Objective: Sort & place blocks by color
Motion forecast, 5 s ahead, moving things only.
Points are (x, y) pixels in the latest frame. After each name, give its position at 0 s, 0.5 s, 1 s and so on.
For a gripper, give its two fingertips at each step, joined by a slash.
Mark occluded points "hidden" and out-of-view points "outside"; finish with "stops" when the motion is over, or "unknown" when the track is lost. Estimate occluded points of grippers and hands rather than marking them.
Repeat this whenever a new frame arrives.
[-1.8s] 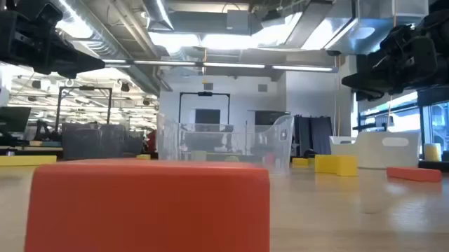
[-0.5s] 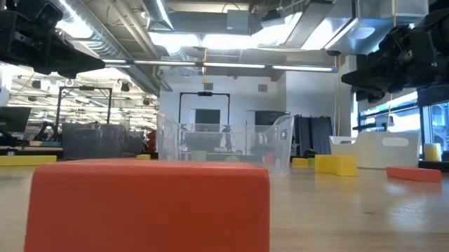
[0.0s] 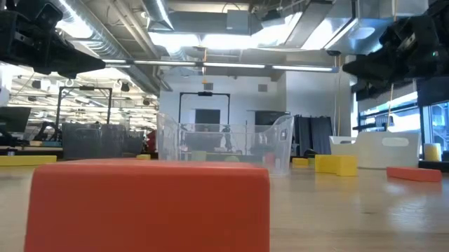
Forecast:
short yellow block: (336, 165) (336, 165) (336, 165) (336, 165) (336, 165) (336, 165) (336, 165) (336, 165) (337, 165) (340, 165) (337, 151)
robot's left gripper: (104, 63)/(103, 63) (103, 63)/(103, 63) (104, 63)/(103, 63) (104, 63)/(103, 63) (103, 63)/(103, 63) (104, 63)/(103, 63) (105, 39)/(105, 38) (120, 24)/(119, 23) stops
robot's right gripper: (343, 67)/(342, 67) (347, 37)/(347, 37) (347, 72)/(347, 72) (333, 73)/(335, 79) (326, 101)/(336, 106) (317, 113)/(328, 118) (315, 129)/(328, 130) (328, 129)/(341, 129) (334, 159)/(347, 158) (338, 179)/(350, 177) (330, 162)/(332, 161)

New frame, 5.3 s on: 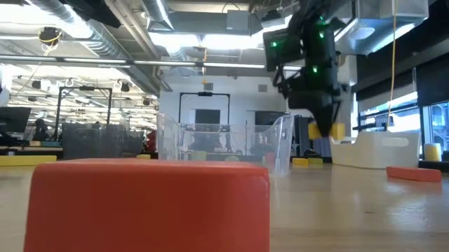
short yellow block: (326, 131) (350, 121) (374, 124) (389, 138) (390, 139) hidden hidden hidden hidden hidden hidden
robot's left gripper: (121, 24)/(121, 24) (121, 25)/(120, 24) (120, 25)/(120, 25) (121, 25)/(120, 24) (121, 25)/(121, 25) (121, 25)/(120, 24) (117, 23)/(117, 22) (105, 30)/(105, 30) (69, 72)/(69, 72) (83, 68)/(83, 68) (85, 69)/(85, 69)
robot's right gripper: (327, 132)/(328, 131) (351, 110)/(352, 108) (376, 125)/(378, 123) (387, 135)/(389, 131) (380, 137)/(382, 135) (371, 129)/(372, 128) (317, 86)/(318, 86) (328, 53)/(327, 54) (317, 37)/(316, 38) stops

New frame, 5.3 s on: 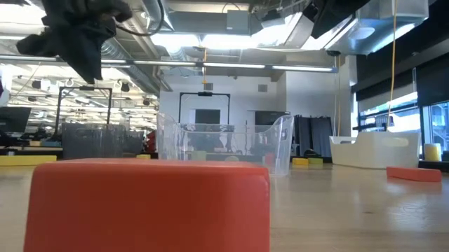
red block: hidden hidden hidden hidden hidden hidden hidden (121, 157) (128, 129) (155, 94) (193, 96)
robot's left gripper: (94, 83)/(99, 80) (104, 107)/(124, 100) (113, 128)/(132, 125) (112, 139)/(127, 137) (115, 159)/(131, 156) (114, 168)/(131, 166) (108, 170)/(121, 169) (98, 167)/(106, 169) (111, 138)/(118, 139) (160, 89)/(166, 85) (202, 94)/(208, 87)
robot's right gripper: (317, 37)/(316, 38) (316, 36)/(314, 38) (314, 35)/(313, 36) (313, 34)/(312, 35) (313, 34)/(312, 35) (313, 34)/(311, 35) (312, 33)/(311, 35) (312, 33)/(310, 34) (318, 26)/(316, 28) stops

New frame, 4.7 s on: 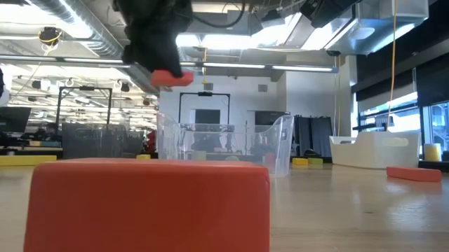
red block: (172, 78) (206, 109) (206, 126) (206, 126) (207, 126) (209, 140) (211, 155) (213, 163) stops
robot's left gripper: (173, 85)/(179, 78) (205, 114)/(211, 109) (205, 129)/(212, 127) (205, 129)/(212, 127) (205, 130)/(213, 126) (203, 133)/(214, 127) (188, 85)/(196, 76) (107, 77)/(115, 74) (47, 108)/(61, 112) (42, 143)/(58, 149) (22, 155)/(37, 162)
robot's right gripper: (318, 25)/(316, 27) (315, 23)/(313, 25) (314, 21)/(312, 23) (314, 21)/(312, 23) (314, 21)/(312, 23) (314, 21)/(312, 23) (311, 19)/(309, 21) stops

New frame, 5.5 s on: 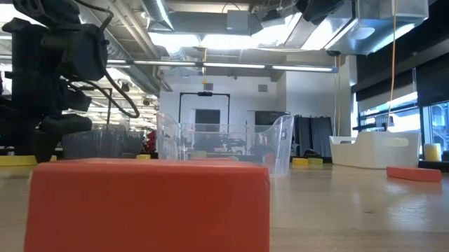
long yellow block: (26, 160) (32, 162) (39, 162) (58, 157) (112, 112) (159, 62) (158, 62) (163, 52) (168, 40) (174, 31) (180, 25)
robot's left gripper: (23, 160)/(38, 166) (29, 162)/(45, 167) (43, 164)/(50, 165) (64, 158)/(70, 159) (120, 115)/(124, 113) (166, 67)/(168, 60) (165, 67)/(167, 60) (173, 56)/(172, 47) (178, 43)/(176, 32) (184, 35)/(181, 23) (190, 29)/(187, 17)
robot's right gripper: (310, 18)/(308, 20) (310, 18)/(308, 20) (310, 18)/(308, 20) (302, 10)/(300, 12) (293, 5)/(291, 7) (277, 23)/(274, 26) (253, 30)/(244, 30) (244, 47)/(233, 42) (224, 43)/(212, 35) (210, 18)/(199, 12) (201, 18)/(190, 10)

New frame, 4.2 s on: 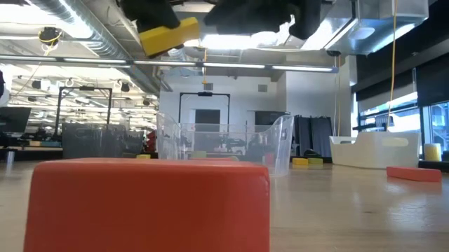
long yellow block: (169, 36) (177, 28) (180, 25) (180, 24) (190, 26) (207, 29) (243, 41) (300, 55) (337, 71) (363, 111) (373, 138)
robot's left gripper: (179, 41)/(177, 29) (187, 32)/(184, 20) (190, 29)/(187, 16) (190, 29)/(187, 16) (191, 36)/(187, 20) (182, 43)/(179, 33) (168, 50)/(168, 44) (165, 52)/(165, 48) stops
robot's right gripper: (219, 31)/(207, 24) (204, 20)/(193, 12) (199, 16)/(190, 9) (194, 9)/(191, 7) (194, 14)/(192, 13) (209, 19)/(207, 18) (245, 33)/(246, 31) (303, 48)/(305, 46) (339, 63)/(342, 61) (361, 105)/(364, 103) (364, 134)/(367, 132)

